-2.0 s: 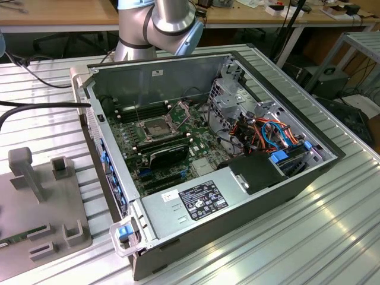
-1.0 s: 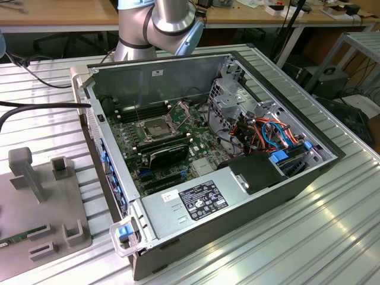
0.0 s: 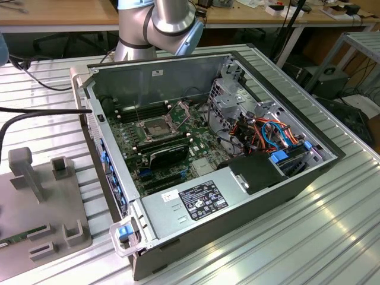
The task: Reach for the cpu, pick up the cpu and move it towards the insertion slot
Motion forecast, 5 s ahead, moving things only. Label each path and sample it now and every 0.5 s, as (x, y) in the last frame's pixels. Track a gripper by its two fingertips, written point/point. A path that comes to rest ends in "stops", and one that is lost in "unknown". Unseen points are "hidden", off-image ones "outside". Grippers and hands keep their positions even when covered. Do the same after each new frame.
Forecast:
gripper: outside outside outside (0, 219)/outside (1, 220)/outside outside outside outside outside stops

